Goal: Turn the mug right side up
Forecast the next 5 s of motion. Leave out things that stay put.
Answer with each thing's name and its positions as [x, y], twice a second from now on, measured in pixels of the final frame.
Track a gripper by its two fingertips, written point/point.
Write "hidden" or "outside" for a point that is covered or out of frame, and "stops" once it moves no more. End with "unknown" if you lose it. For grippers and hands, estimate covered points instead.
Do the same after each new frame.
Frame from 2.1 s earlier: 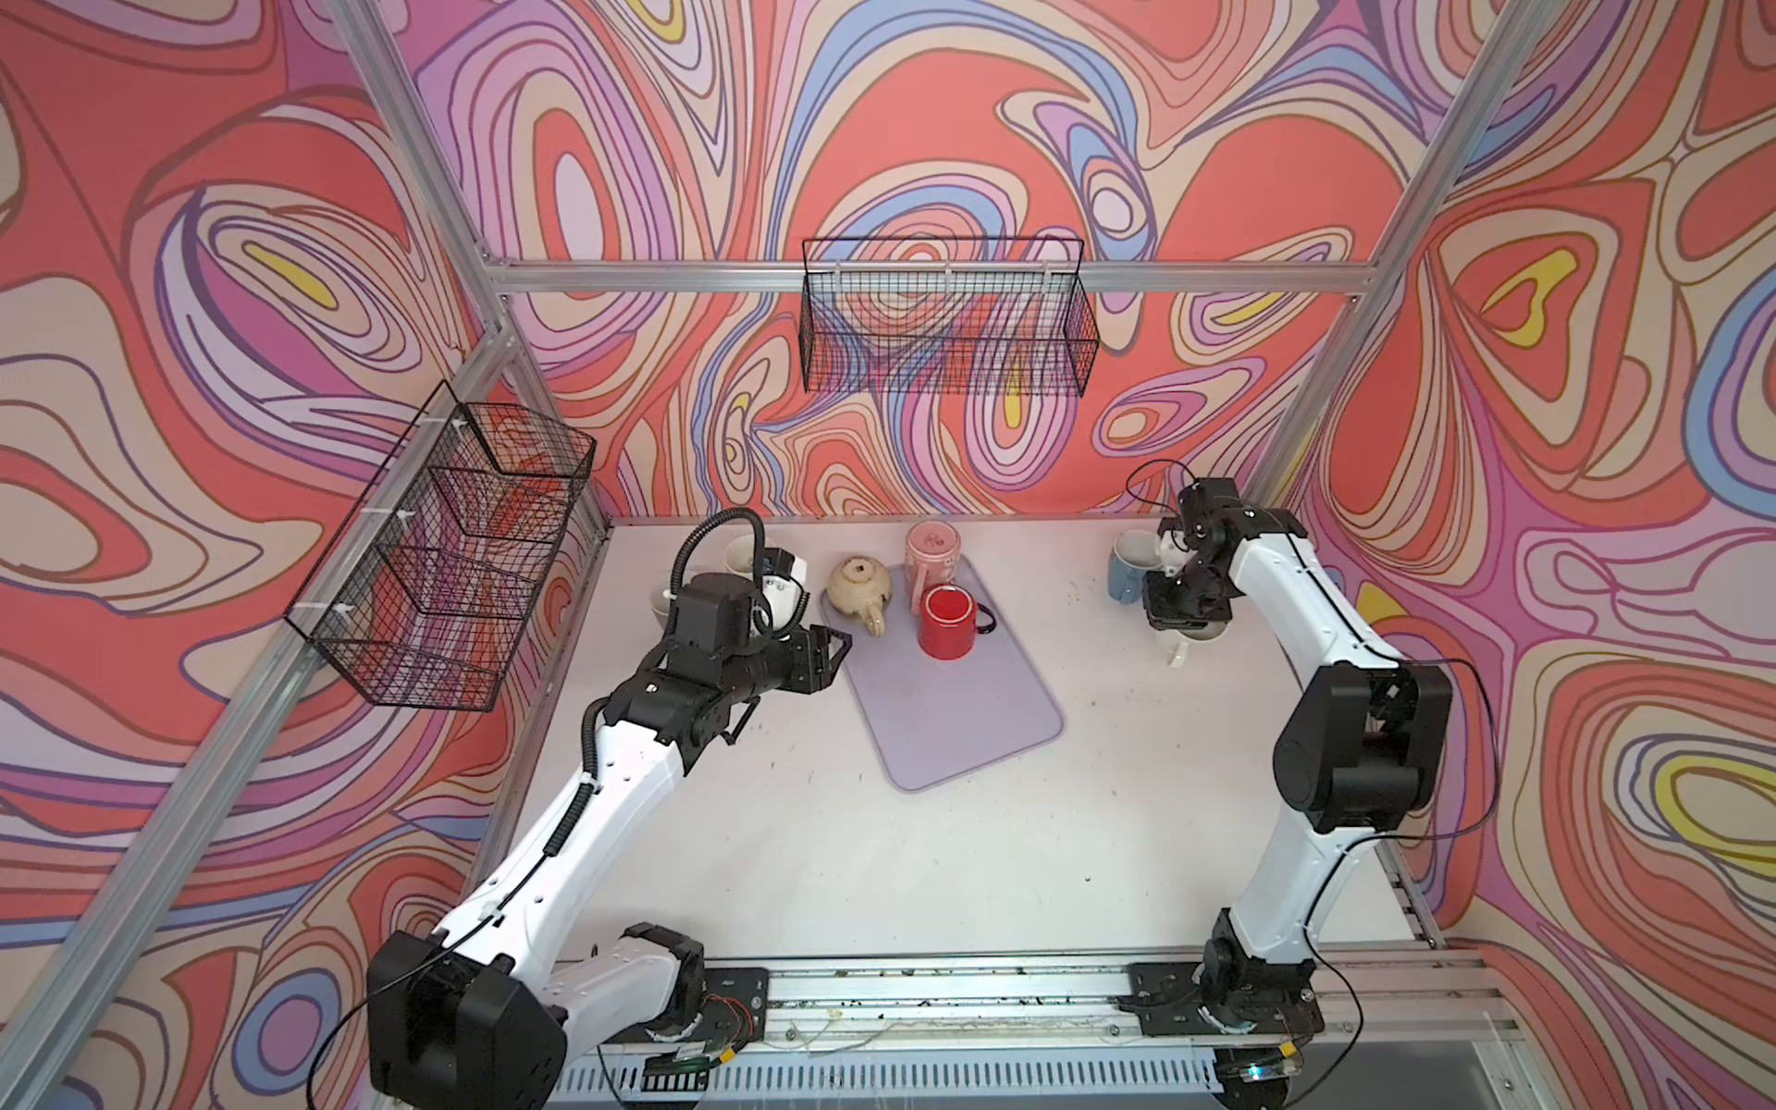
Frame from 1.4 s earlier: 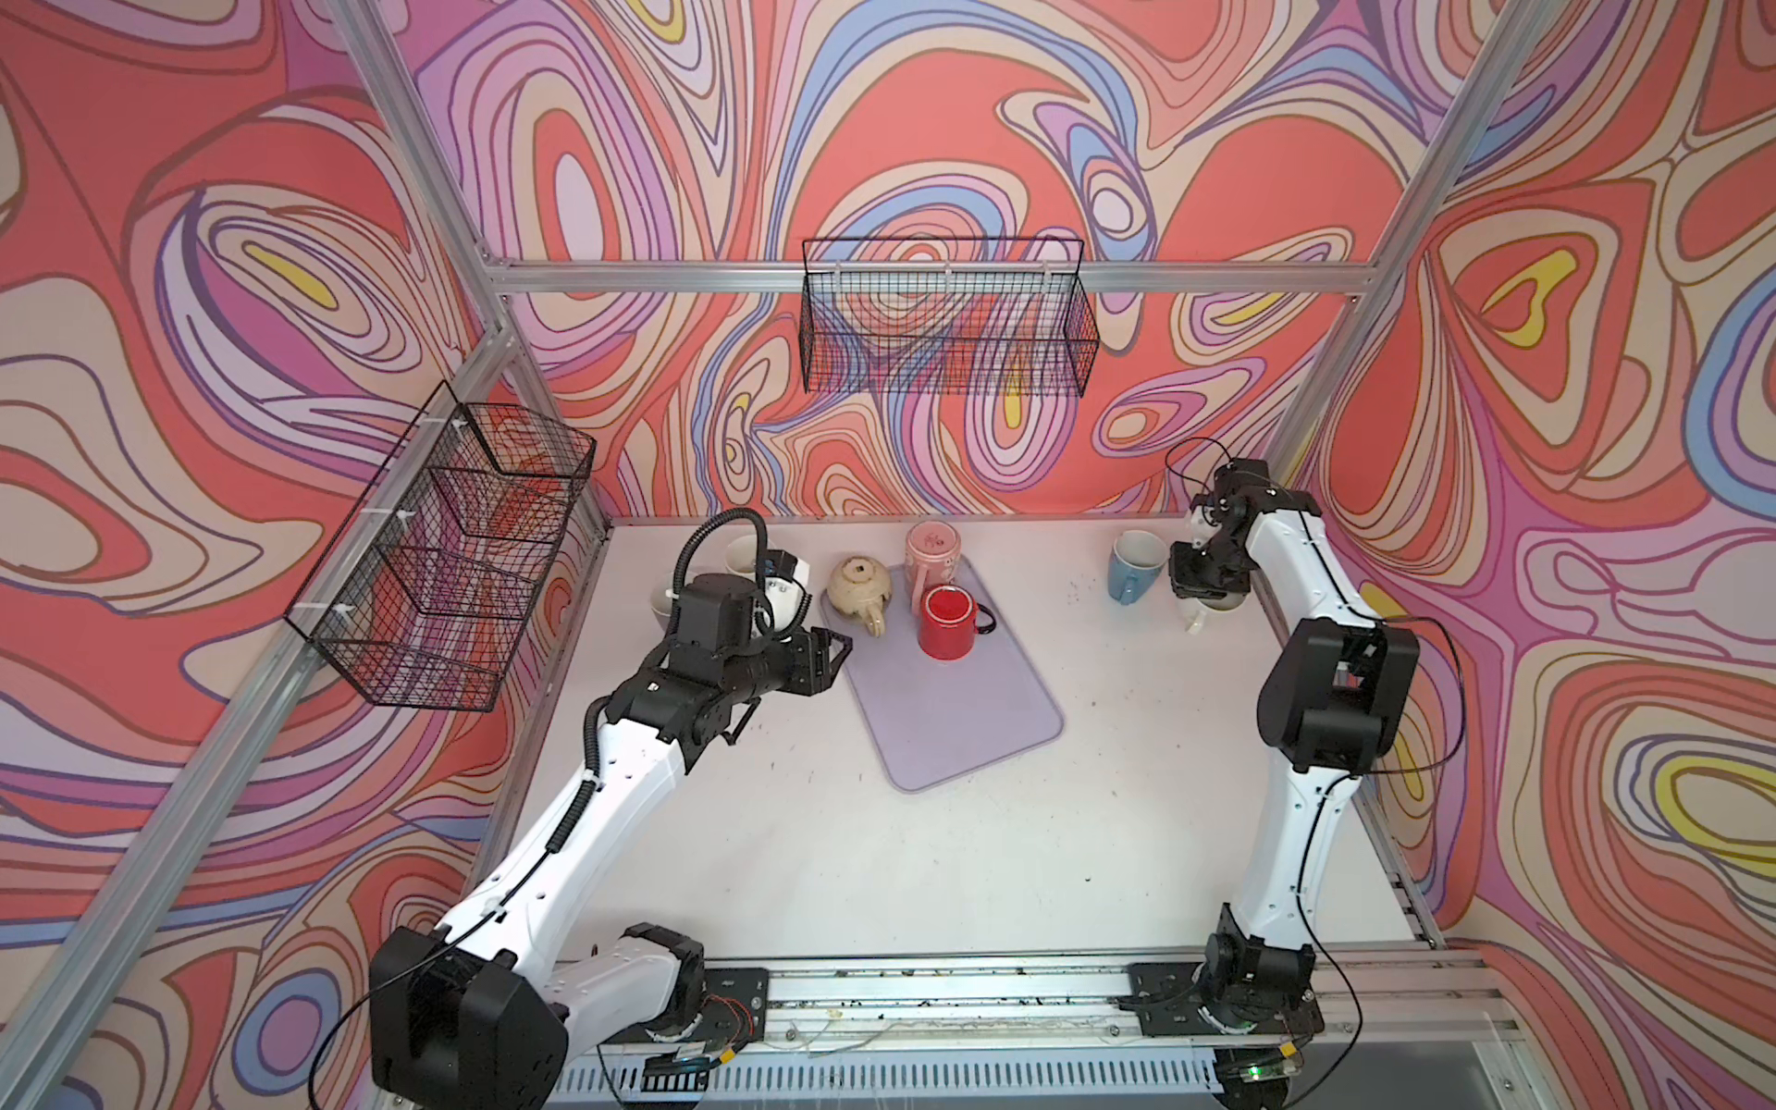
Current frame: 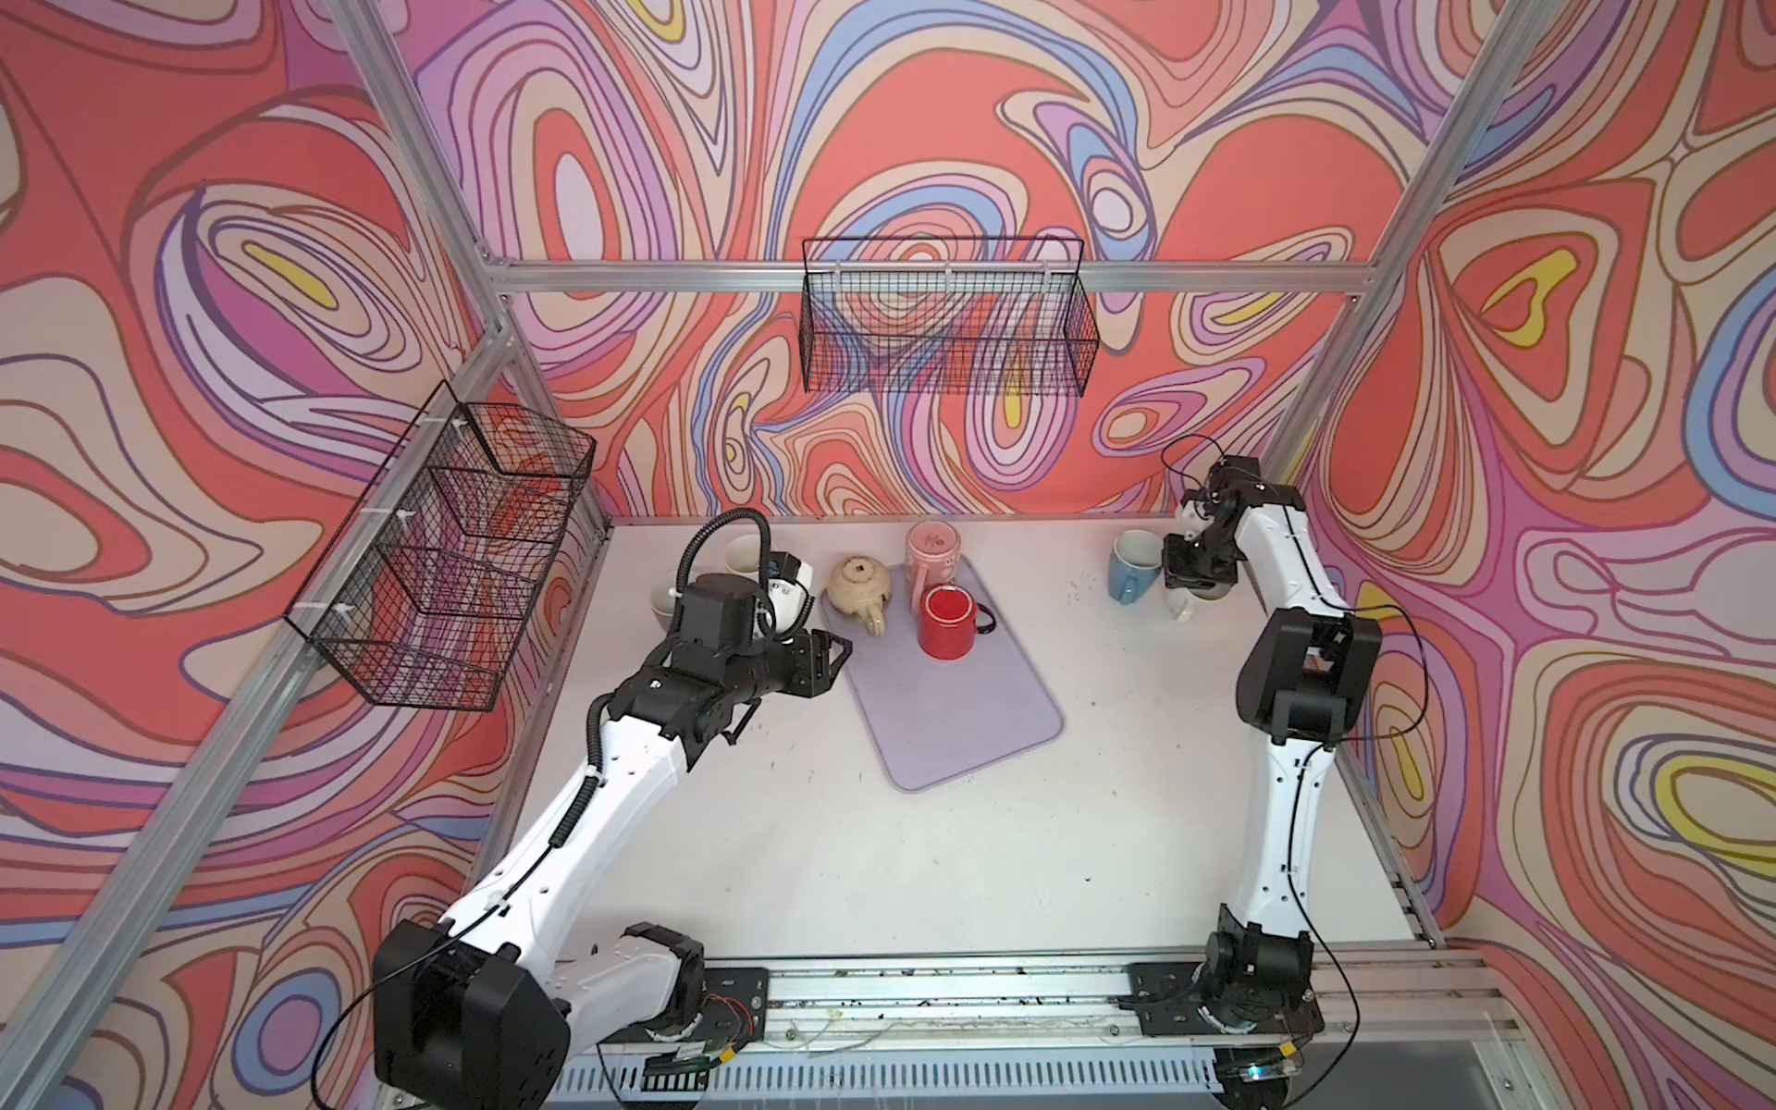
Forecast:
robot's left gripper: [819, 643]/[850, 647] [819, 642]/[850, 647] [819, 643]/[850, 647] [821, 643]/[852, 648] [819, 642]/[850, 647] [820, 641]/[851, 646] [834, 647]/[865, 655] [851, 660]/[883, 672] stops
robot's right gripper: [1171, 584]/[1173, 584] [1168, 584]/[1173, 585] [1169, 572]/[1181, 574] [1172, 563]/[1185, 565] [1171, 558]/[1186, 560] [1183, 529]/[1198, 531] [1122, 572]/[1136, 573] [1026, 600]/[1032, 600] [994, 580]/[998, 580] [982, 622]/[987, 622] [959, 657]/[964, 657]

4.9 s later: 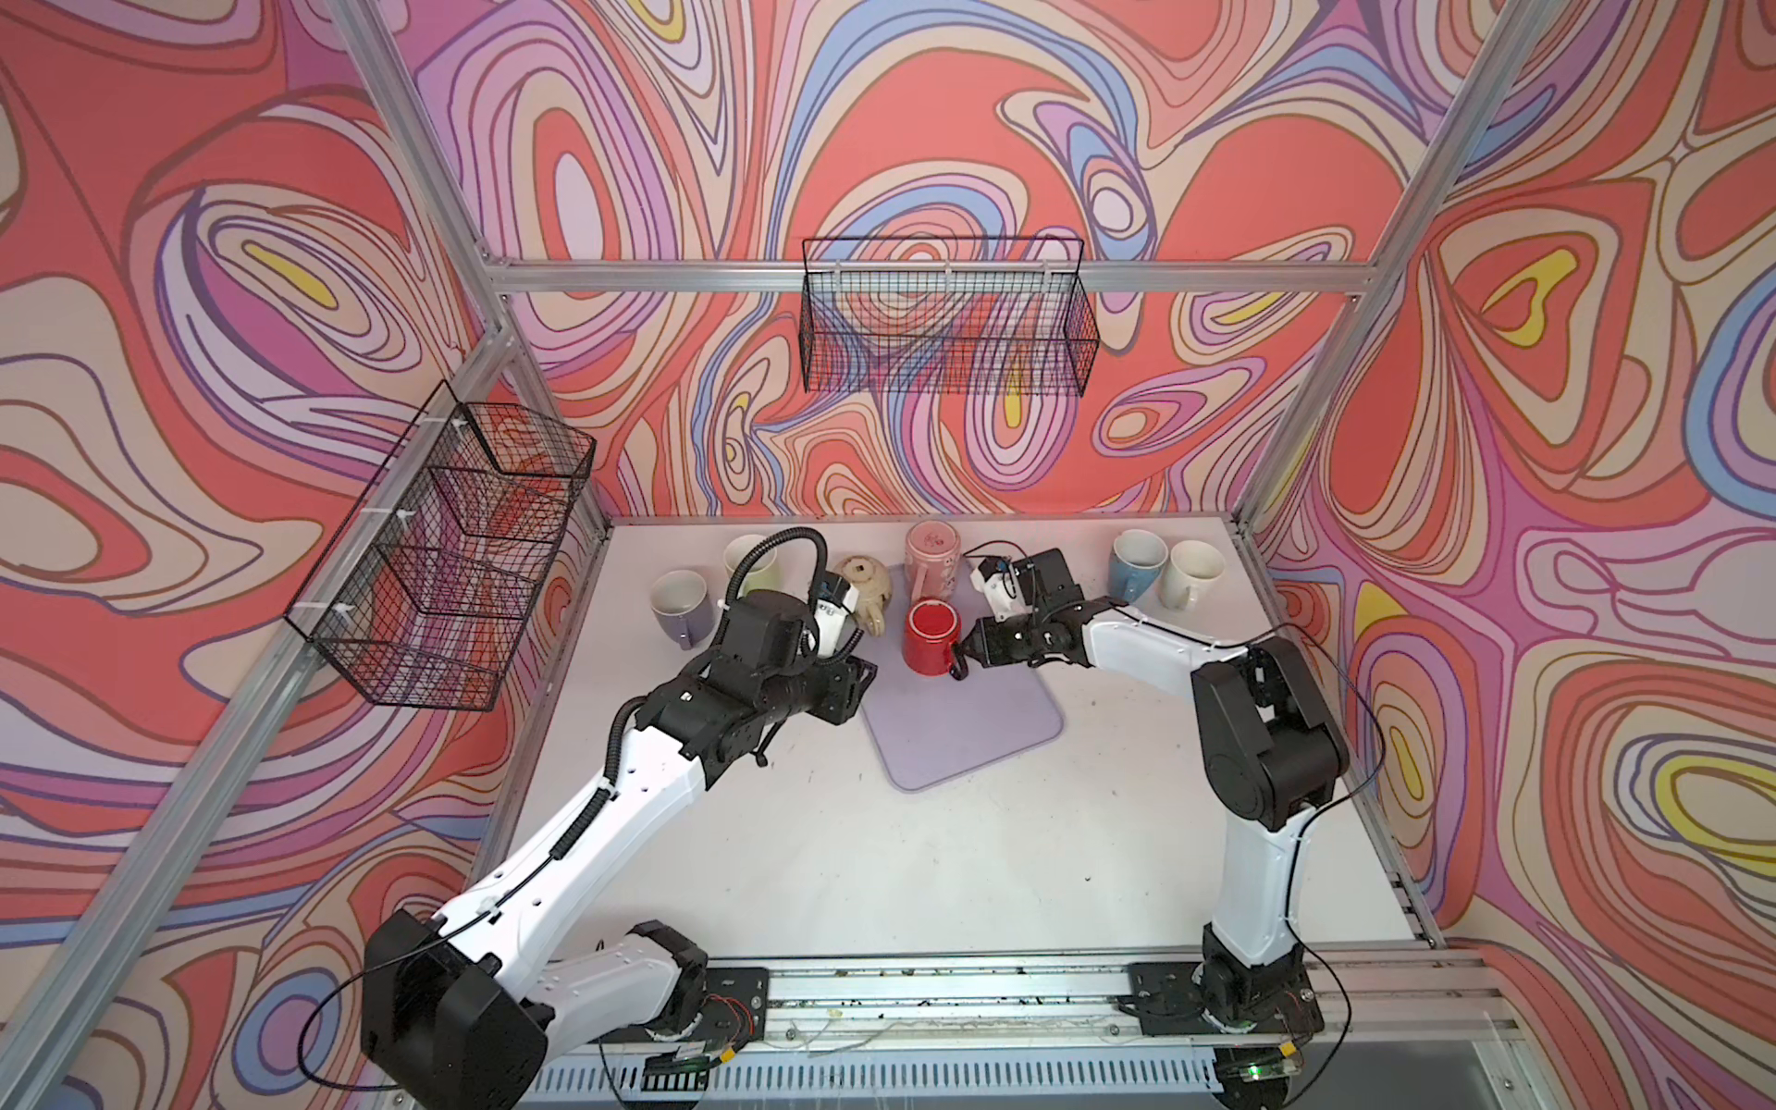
red mug: [932, 638] [932, 647] [932, 647] [932, 647] [931, 645] [928, 644] [930, 646] [942, 646] [958, 638] [972, 626] [980, 608]
robot's right gripper: [962, 648]/[967, 648] [964, 684]/[975, 683] [931, 688]/[962, 677] [922, 687]/[953, 678] [929, 685]/[948, 679] [936, 683]/[942, 681] [943, 690]/[948, 689] [946, 692]/[952, 691] [956, 686]/[961, 685] [975, 667]/[979, 667] [971, 654]/[974, 654]

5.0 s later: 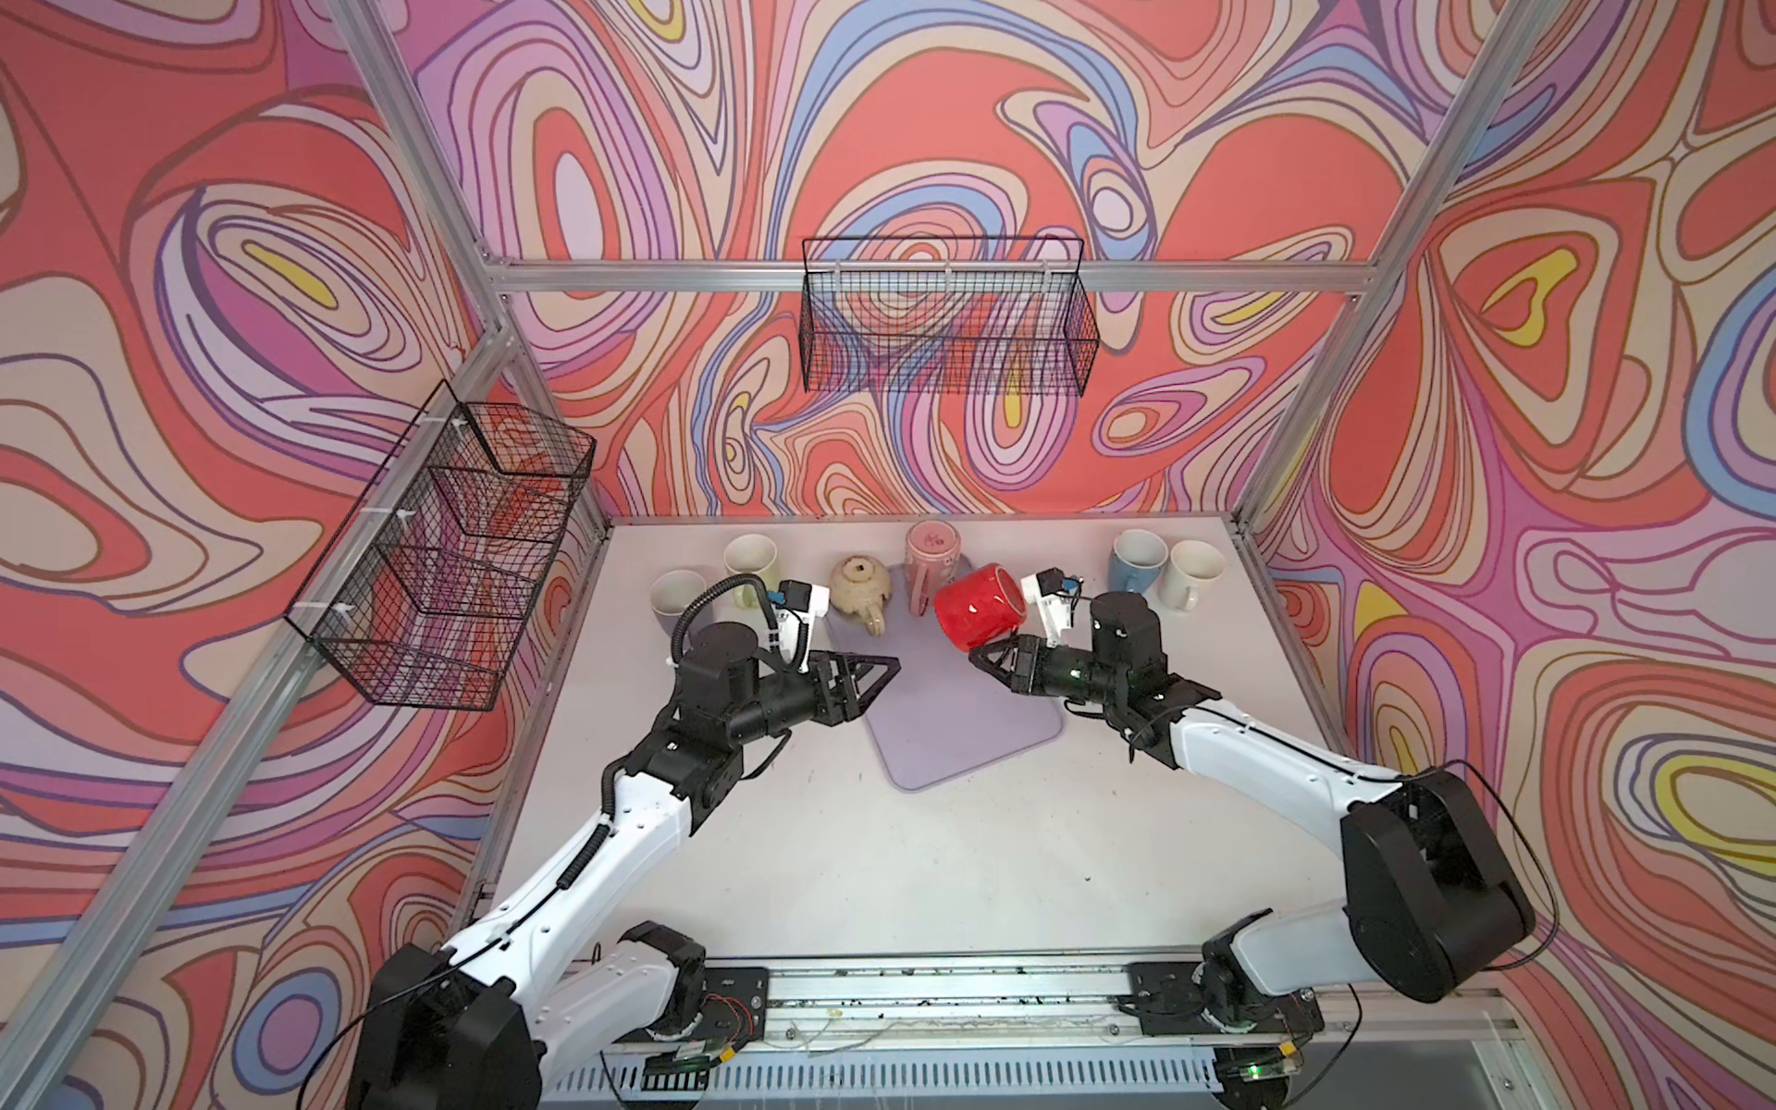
red mug: [980, 608] [972, 604] [955, 610] [945, 612] [934, 613] [932, 613] [931, 612] [928, 612] [921, 614] [905, 616] [882, 624]
robot's left gripper: [872, 662]/[897, 665] [889, 653]/[908, 657] [899, 647]/[917, 650] [919, 627]/[937, 632] [925, 624]/[940, 629] [932, 621]/[942, 624] [936, 620]/[940, 621] [939, 618]/[941, 619] [936, 618]/[938, 619] [918, 614]/[920, 614] [896, 627]/[899, 627]
robot's right gripper: [971, 654]/[974, 654] [967, 651]/[968, 651] [945, 660]/[946, 660] [930, 668]/[931, 668] stops

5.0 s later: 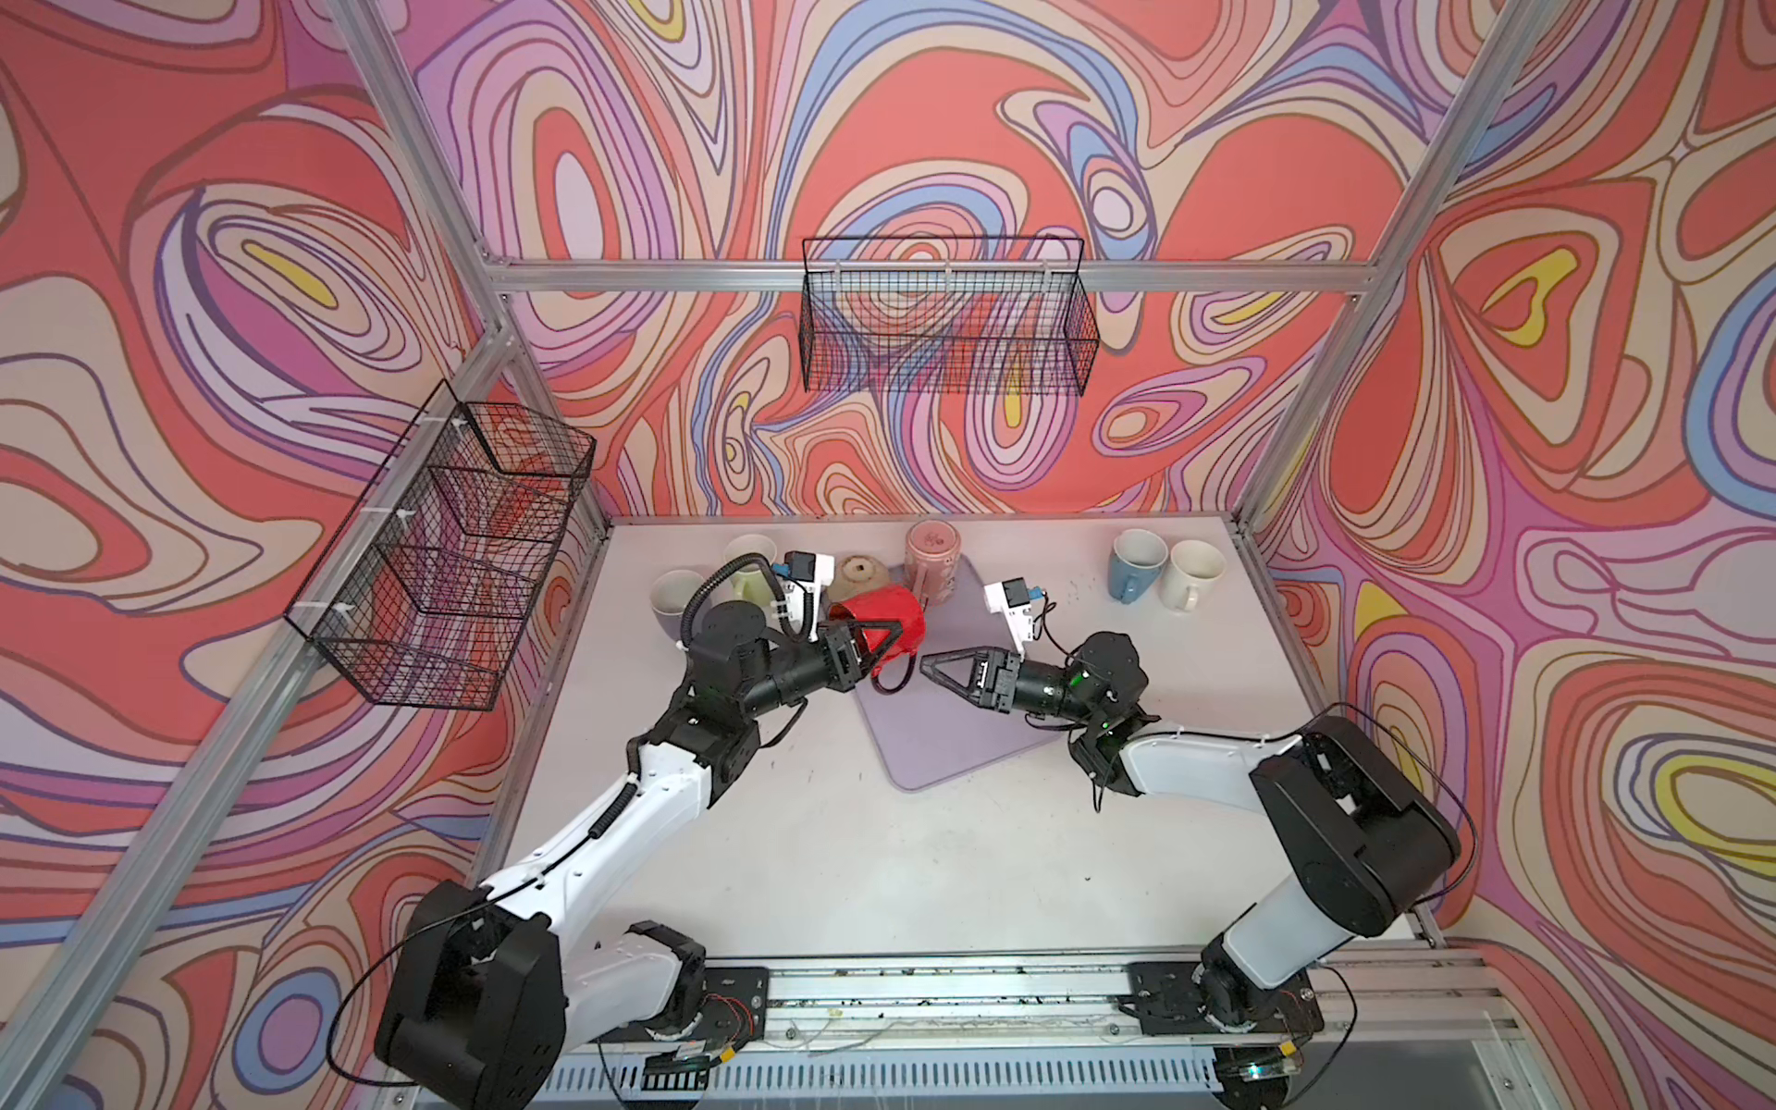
red mug: [882, 624] [841, 635] [777, 652] [738, 649] [734, 640] [738, 635] [730, 635] [721, 635] [718, 633] stops
robot's left gripper: [896, 627]/[899, 627] [854, 636]/[858, 636] [799, 650]/[804, 650] [765, 651]/[770, 652] [763, 642]/[768, 643] [768, 641]/[773, 641] [758, 642]/[763, 642] [747, 633]/[752, 633] [747, 630]/[751, 630] [738, 613]/[743, 612] [738, 610]/[743, 610]
robot's right gripper: [922, 663]/[922, 662] [936, 660]/[936, 659] [943, 667]/[944, 667] [952, 677]/[953, 676] [960, 678]/[961, 676] [973, 688]/[977, 685] stops

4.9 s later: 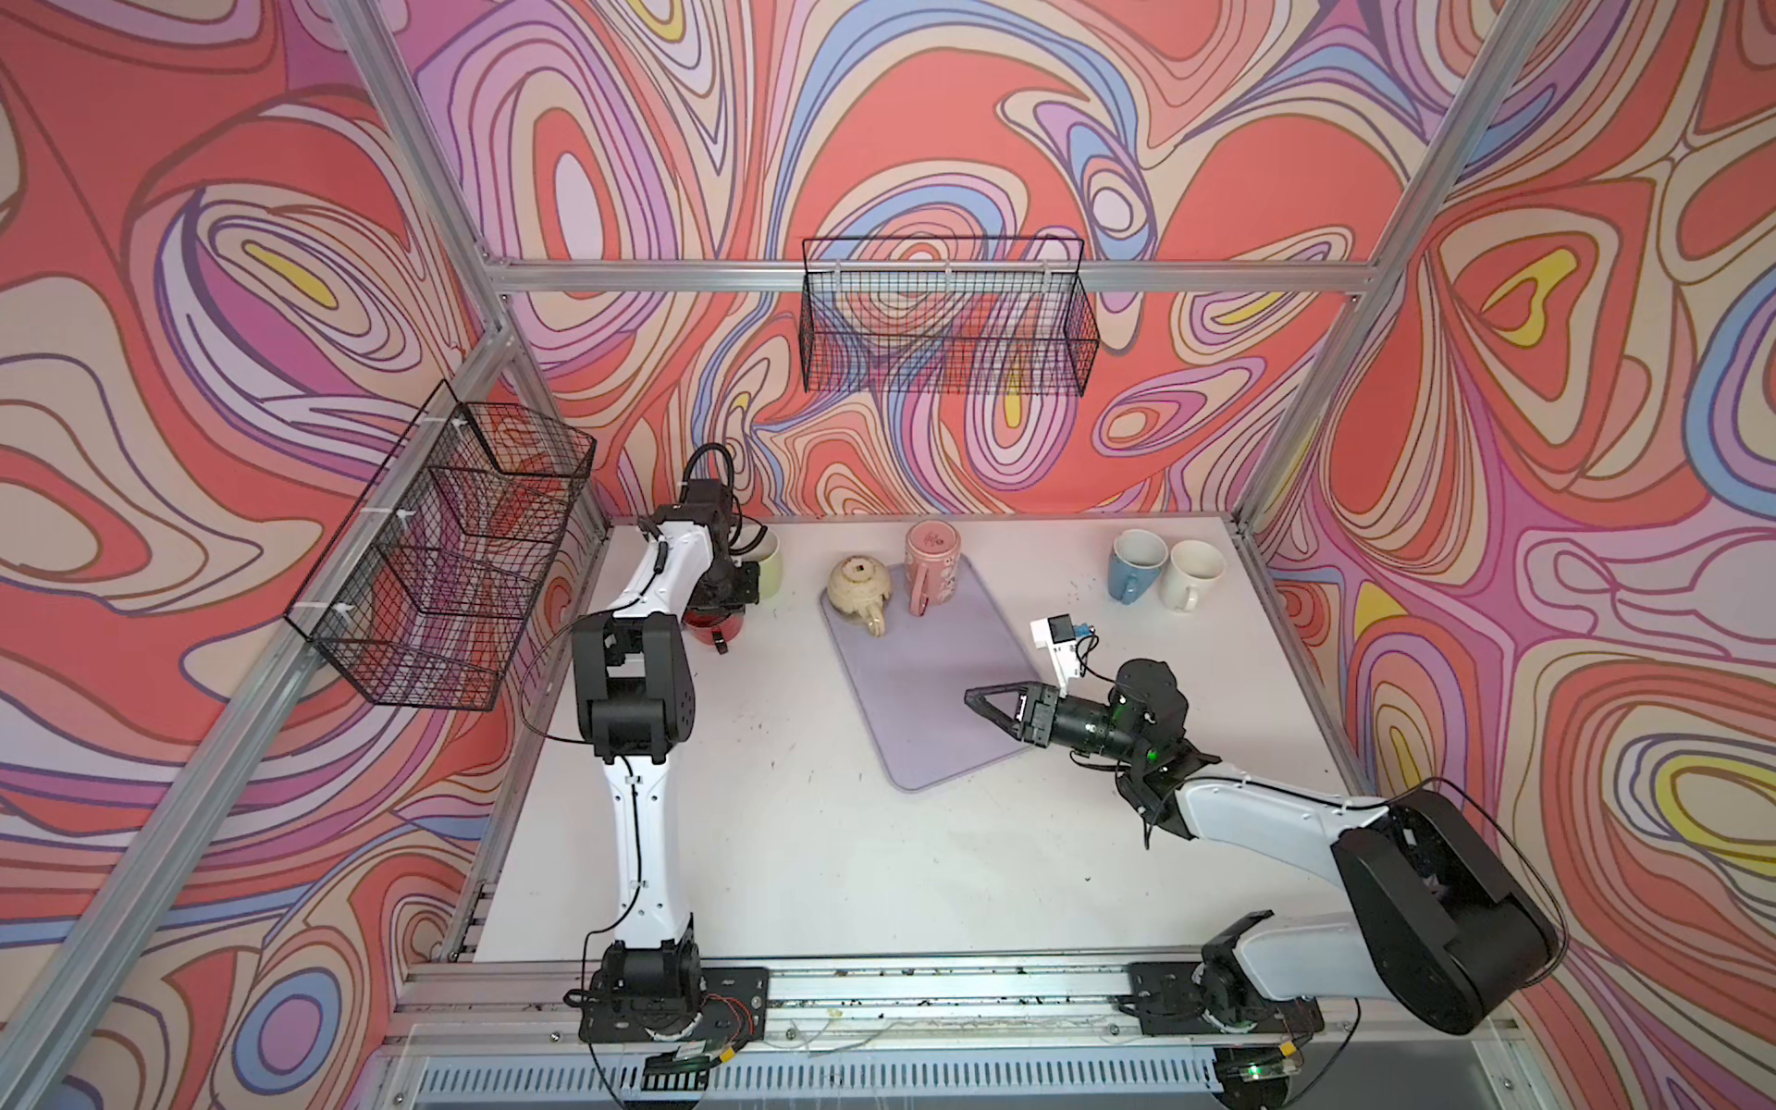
pink patterned mug: [932, 563] [932, 563] [932, 563] [932, 563] [932, 563] [932, 563] [932, 563] [932, 566] [945, 572] [960, 579] [971, 610]
robot's left gripper: [738, 610]/[743, 610] [736, 610]/[745, 609] [733, 602]/[750, 601] [720, 593]/[742, 591] [793, 613]/[822, 621] [806, 598]/[834, 607] stops
robot's right gripper: [966, 695]/[972, 695] [967, 693]/[972, 693] [967, 693]/[973, 693] [976, 666]/[991, 668] [958, 618]/[1000, 624] [922, 615]/[966, 620] [910, 606]/[948, 613] [913, 597]/[949, 605] [937, 604]/[955, 608] [960, 616]/[968, 617] [975, 657]/[983, 656]

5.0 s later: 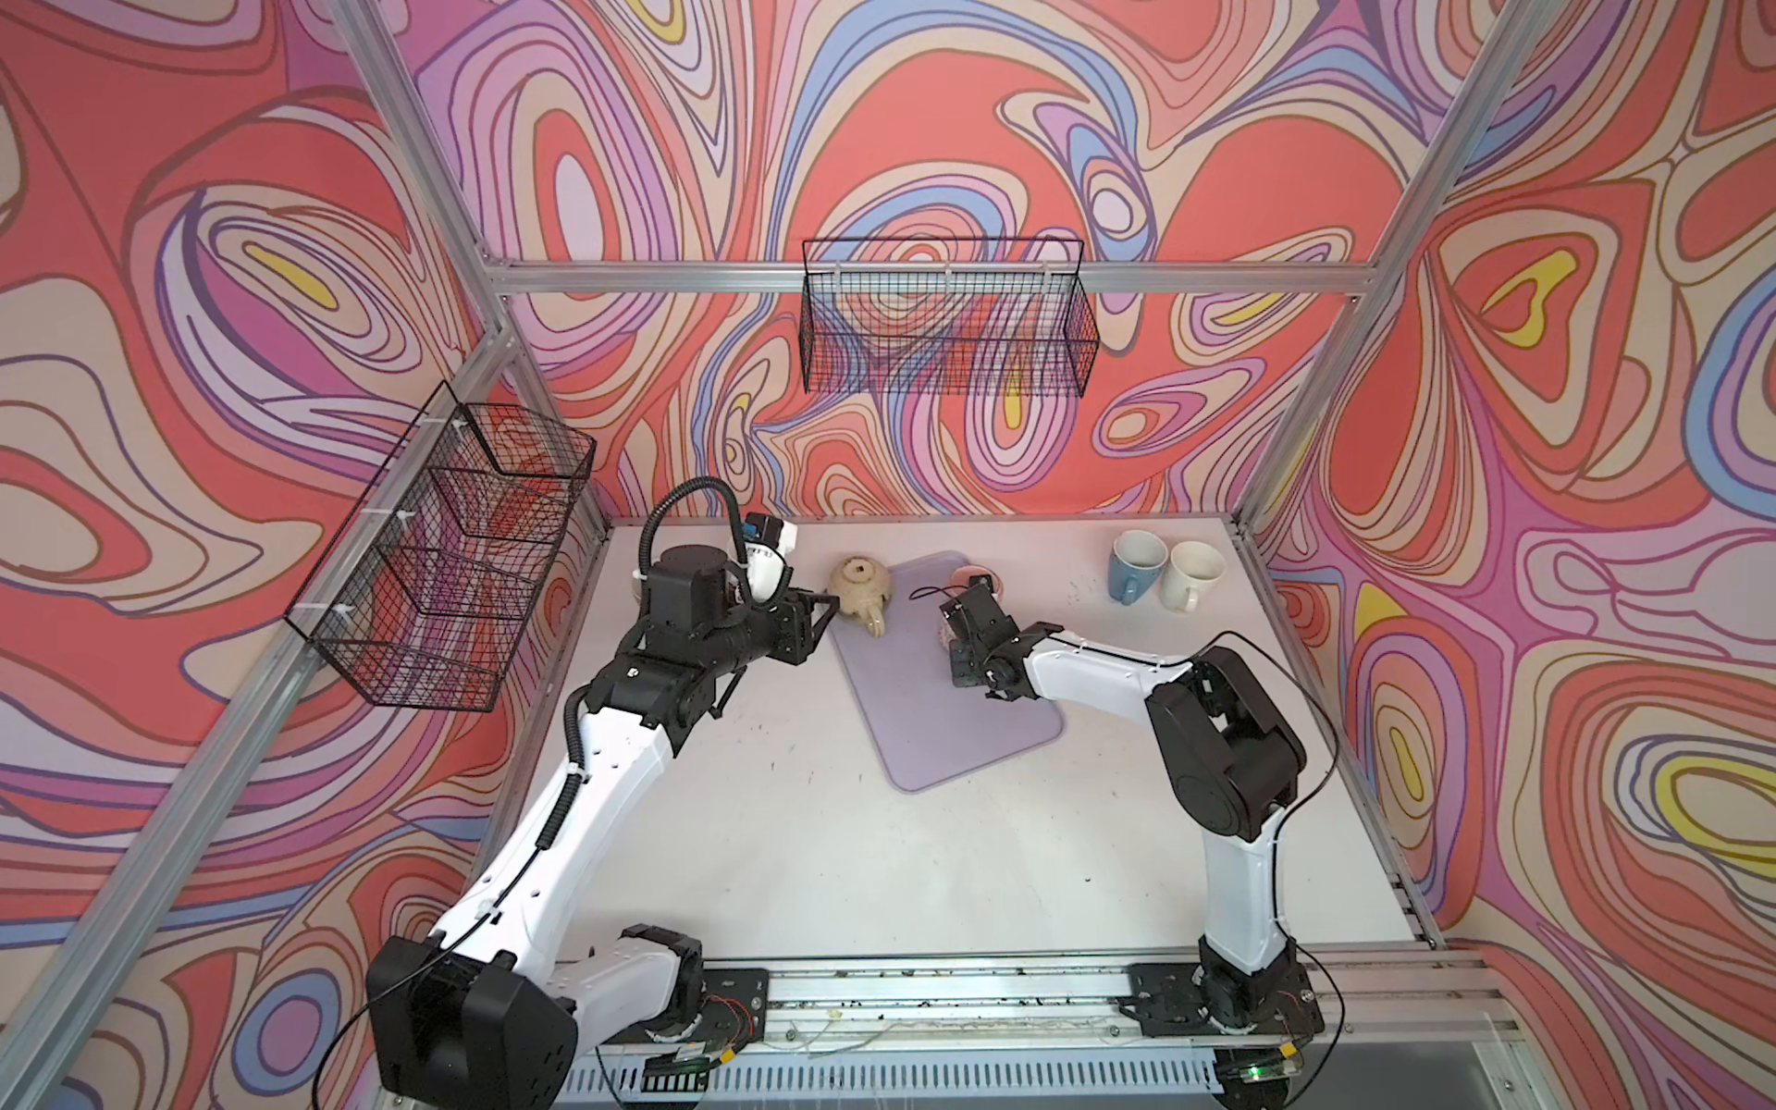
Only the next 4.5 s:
pink patterned mug: [971, 610] [974, 624] [974, 627] [977, 627] [980, 641] [977, 636] [994, 622] [1018, 597] [1016, 586] [1005, 577]
robot's left gripper: [814, 596]/[837, 602] [815, 597]/[838, 603] [815, 597]/[838, 603] [816, 598]/[838, 603] [816, 599]/[839, 604] [817, 600]/[840, 605] [820, 601]/[843, 606] [844, 598]/[864, 600] [873, 633]/[888, 632] [910, 627]/[924, 629]
robot's right gripper: [975, 657]/[983, 656] [967, 672]/[994, 670] [968, 668]/[990, 666] [971, 665]/[978, 665] [980, 680]/[988, 679] [984, 669]/[992, 668] [1000, 662]/[1007, 662] [1022, 642]/[1028, 643] [1012, 629]/[1017, 630] [1001, 623]/[1003, 624]

